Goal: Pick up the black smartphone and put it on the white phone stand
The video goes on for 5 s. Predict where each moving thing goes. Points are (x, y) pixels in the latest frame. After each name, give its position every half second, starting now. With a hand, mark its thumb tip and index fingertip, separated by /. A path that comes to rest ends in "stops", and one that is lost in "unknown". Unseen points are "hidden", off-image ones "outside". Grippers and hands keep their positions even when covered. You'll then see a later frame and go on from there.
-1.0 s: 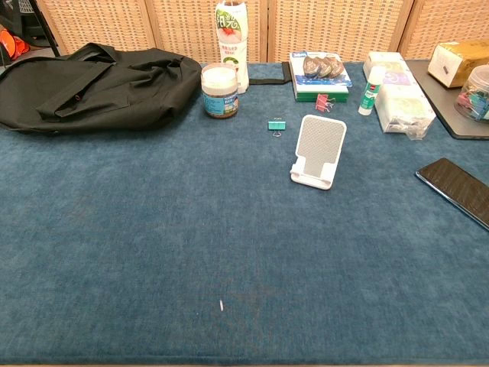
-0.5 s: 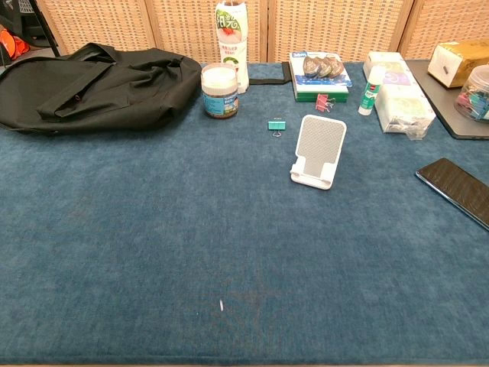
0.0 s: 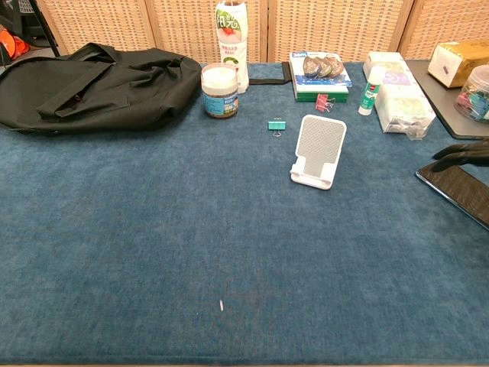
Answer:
black smartphone: (469, 194) (469, 194) (469, 194) (476, 195) (487, 197) (487, 199) (487, 199) (487, 199) hidden hidden hidden
silver five-fingered robot hand: (487, 200)/(432, 169) (458, 196)/(397, 163) (463, 203)/(404, 174) (476, 201)/(423, 173) (487, 200)/(445, 174) outside (487, 194)/(467, 169) (487, 203)/(466, 181) outside outside outside

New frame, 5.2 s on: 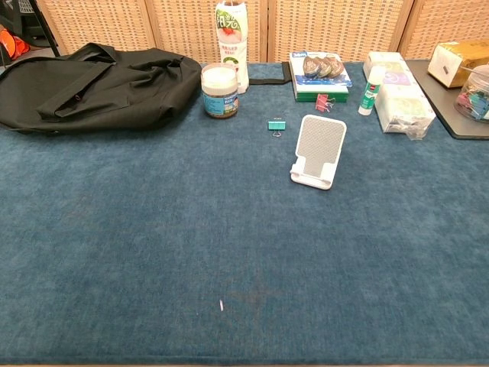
black smartphone: hidden hidden hidden hidden hidden (471, 92) (366, 67) (323, 83) (324, 99) (324, 114) (325, 123)
silver five-fingered robot hand: outside outside outside outside outside (487, 80)/(463, 42) (403, 57)/(345, 32) (353, 81)/(289, 67) (352, 102)/(293, 82) (350, 123)/(295, 100) (352, 138)/(301, 111)

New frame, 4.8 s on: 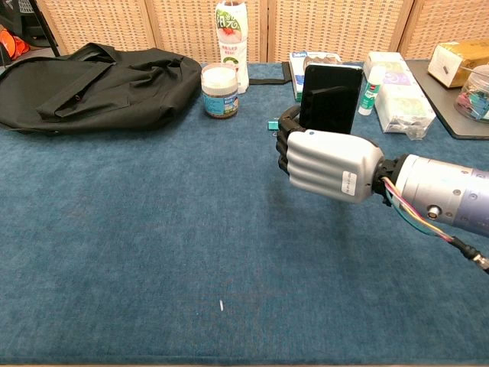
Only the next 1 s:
silver five-fingered robot hand: (350, 135)/(298, 110) (355, 142)/(305, 113) (358, 136)/(283, 102)

